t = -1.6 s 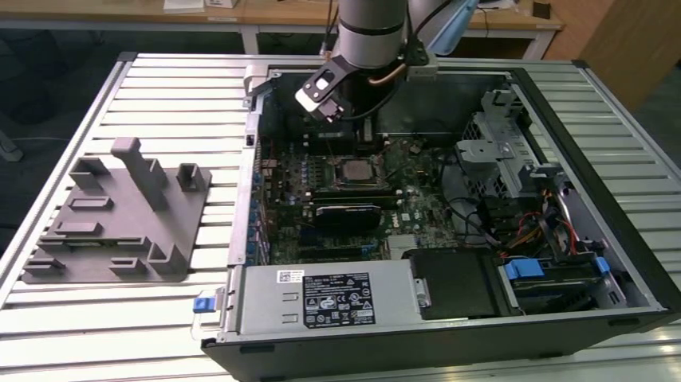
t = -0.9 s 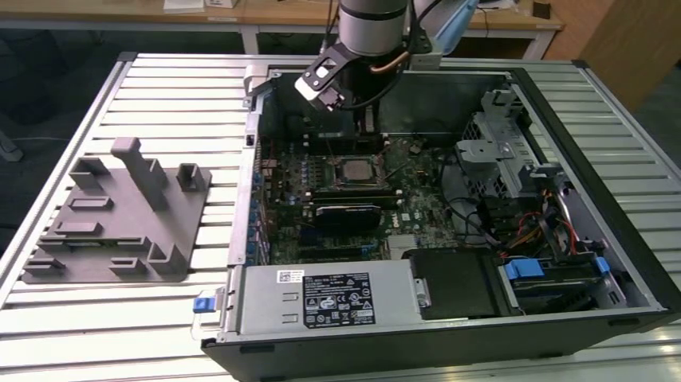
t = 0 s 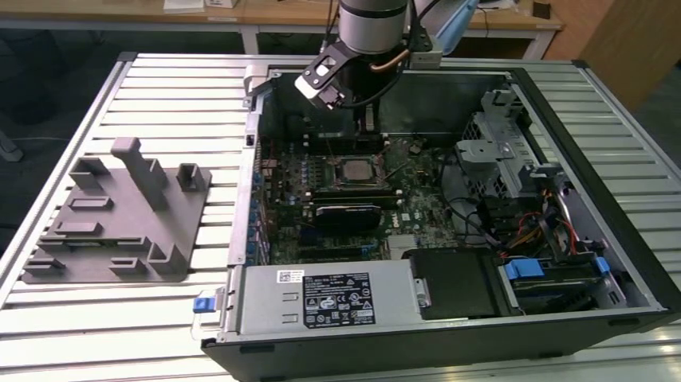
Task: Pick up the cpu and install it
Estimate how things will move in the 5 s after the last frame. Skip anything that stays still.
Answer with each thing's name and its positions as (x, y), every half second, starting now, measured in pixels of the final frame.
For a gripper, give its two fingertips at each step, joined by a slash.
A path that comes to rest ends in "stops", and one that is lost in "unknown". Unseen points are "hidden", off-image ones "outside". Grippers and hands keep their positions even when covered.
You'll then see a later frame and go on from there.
gripper: (362, 147)/(361, 147) (362, 147)/(361, 147) (362, 145)/(362, 145) (362, 144)/(362, 144) (363, 144)/(363, 144) (368, 144)/(368, 144) (376, 144)/(376, 144) (385, 143)/(385, 143) (393, 143)/(393, 143) (402, 143)/(401, 143) (410, 143)/(410, 142)

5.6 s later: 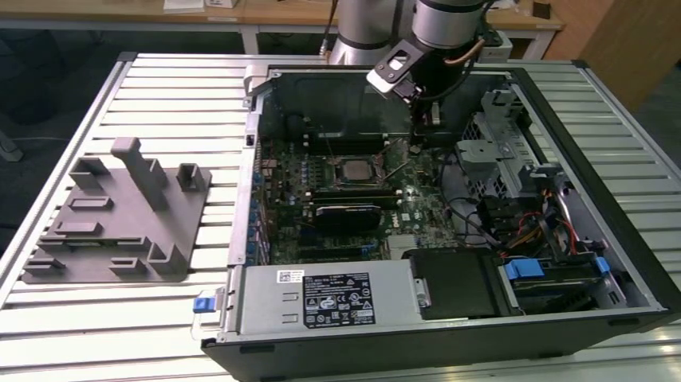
metal CPU socket load plate: (393, 159) (393, 159) (393, 159) (393, 159) (392, 159) (391, 159) (390, 158) (387, 158) (382, 157) (374, 159) (359, 169)
gripper: (415, 142)/(415, 142) (417, 143)/(417, 143) (419, 145)/(419, 145) (418, 148)/(418, 148) (417, 150)/(417, 150) (417, 151)/(417, 151) (414, 151)/(414, 151) (407, 151)/(407, 151) (396, 151)/(396, 151) (386, 151)/(386, 151) (382, 151)/(382, 151)

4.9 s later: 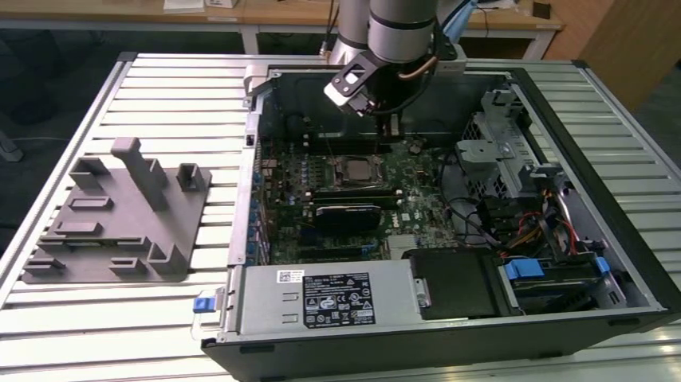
gripper: (382, 151)/(382, 151) (381, 151)/(380, 151) (378, 151)/(378, 151) (376, 153)/(375, 152) (369, 156)/(369, 156) (363, 158)/(363, 158) stops

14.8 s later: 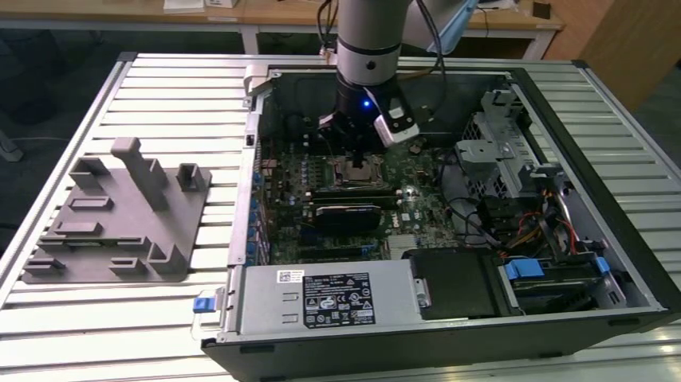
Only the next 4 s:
gripper: (357, 164)/(356, 164) (353, 165)/(353, 165) (349, 166)/(349, 166) (345, 168)/(345, 168) (341, 170)/(341, 170) stops

